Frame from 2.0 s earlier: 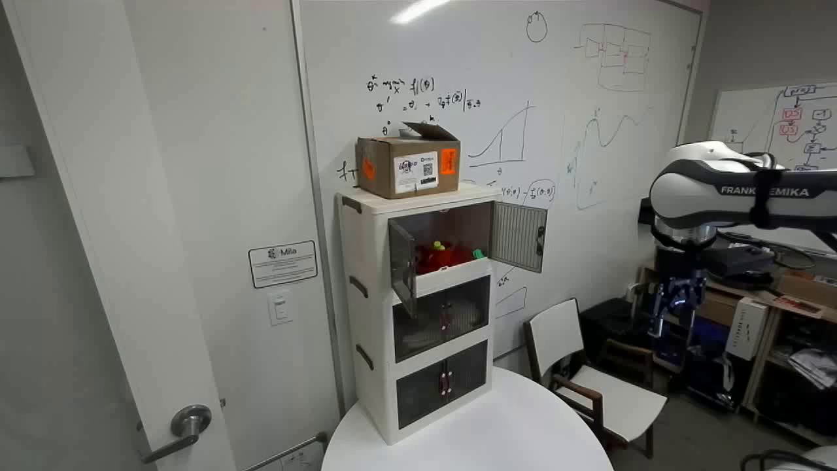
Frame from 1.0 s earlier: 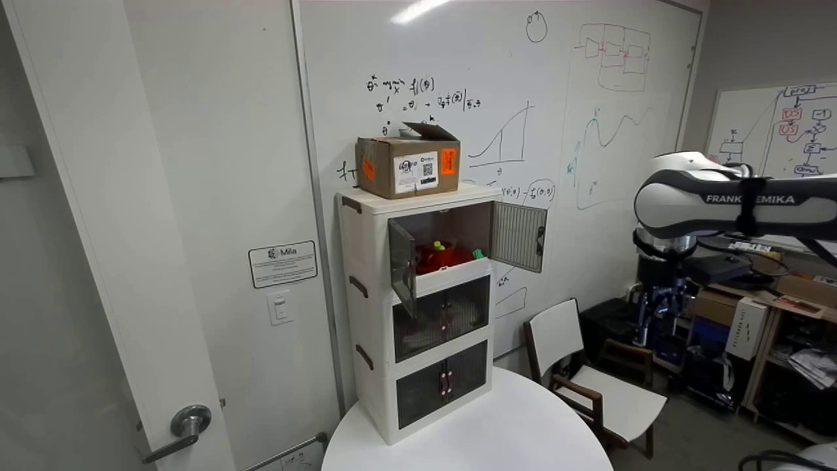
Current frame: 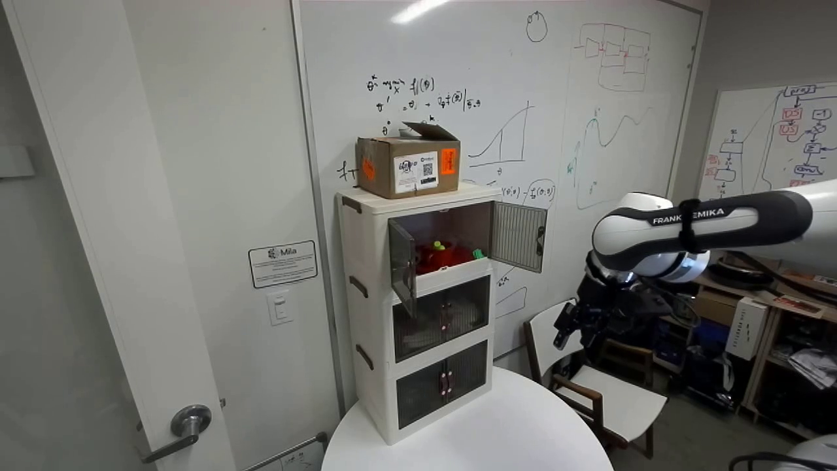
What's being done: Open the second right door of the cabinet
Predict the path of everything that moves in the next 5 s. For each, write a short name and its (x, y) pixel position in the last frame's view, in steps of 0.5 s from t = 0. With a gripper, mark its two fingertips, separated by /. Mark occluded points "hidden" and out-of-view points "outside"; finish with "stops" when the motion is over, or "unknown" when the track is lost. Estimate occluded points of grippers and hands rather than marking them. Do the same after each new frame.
gripper: (583, 344)/(558, 347) (572, 362)/(549, 357) (567, 361)/(544, 351) (548, 375)/(529, 360) (510, 369)/(502, 352) (486, 351)/(484, 339) (475, 334)/(471, 324) (473, 334)/(470, 323) (471, 355)/(467, 348) (462, 351)/(459, 349) (467, 330)/(464, 330)

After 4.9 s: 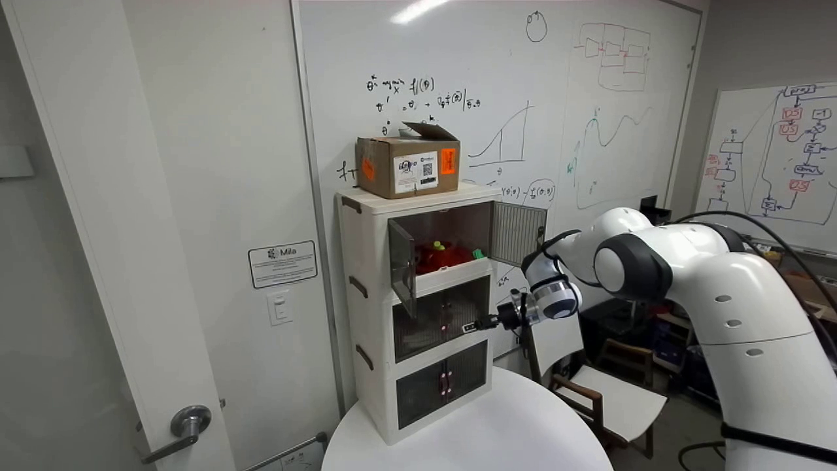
gripper: (466, 332)/(463, 332) (462, 325)/(458, 328) (458, 320)/(454, 324) (455, 319)/(450, 324) (453, 320)/(448, 325) (451, 318)/(448, 321) (450, 317)/(450, 317) (451, 317)/(451, 317) (458, 322)/(458, 322) (468, 325)/(468, 325) (476, 322)/(473, 325)

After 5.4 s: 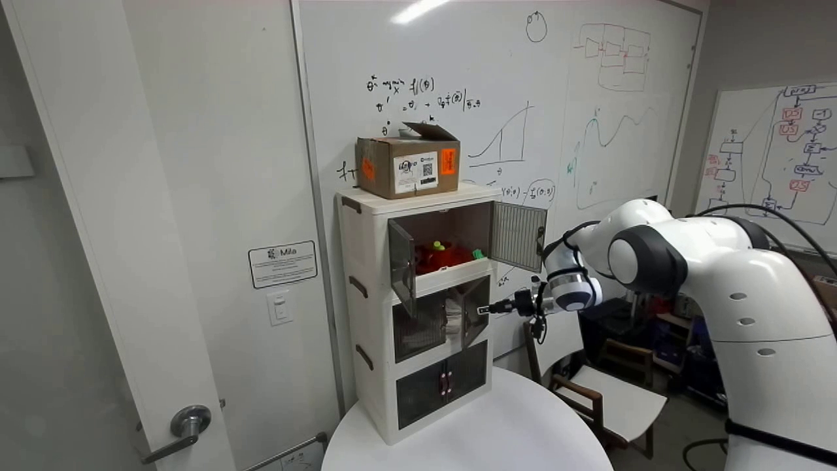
gripper: (483, 311)/(478, 313) (490, 297)/(483, 294) (500, 298)/(485, 292) (491, 304)/(473, 297) (489, 283)/(468, 274) (501, 292)/(476, 286) (497, 296)/(471, 288) (486, 299)/(461, 291) (492, 300)/(467, 293) (494, 299)/(468, 293) (506, 300)/(480, 293)

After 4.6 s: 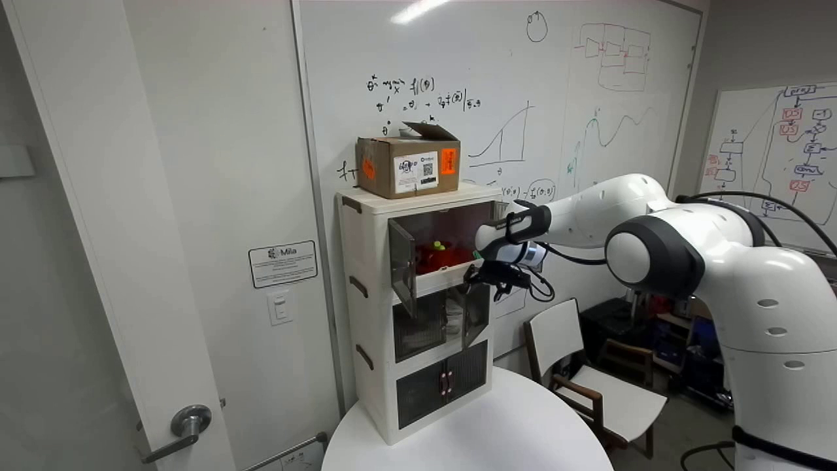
translucent gray cabinet door: (476, 311) (484, 313) (483, 313) (483, 313) (483, 313) (483, 313) (493, 314) (494, 314) (494, 314) (495, 314) (503, 312)
gripper: (494, 299)/(469, 293) (511, 301)/(485, 294) (516, 299)/(490, 292) (487, 290)/(461, 281) (486, 312)/(459, 304) (501, 310)/(475, 305) (518, 307)/(492, 303) (534, 281)/(507, 280) (525, 283)/(498, 279) (517, 305)/(490, 301) (547, 309)/(520, 310)

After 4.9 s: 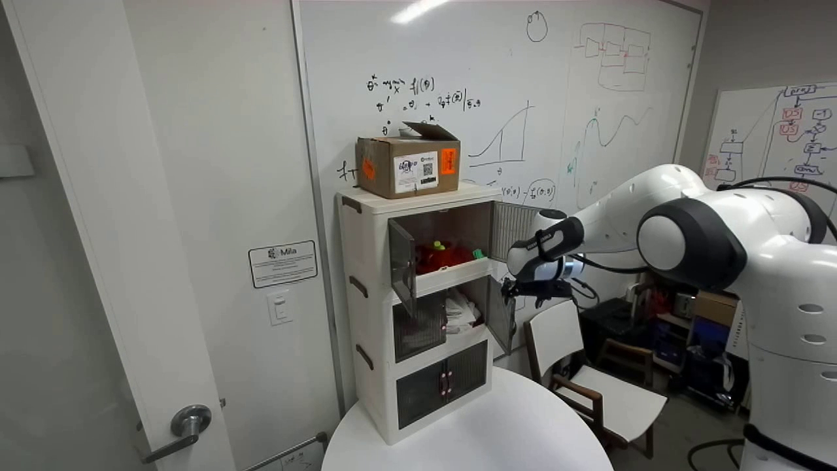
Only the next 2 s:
gripper: (536, 306)/(509, 305) (569, 315)/(542, 319) (547, 310)/(521, 311) (514, 289)/(491, 286) (504, 333)/(484, 339)

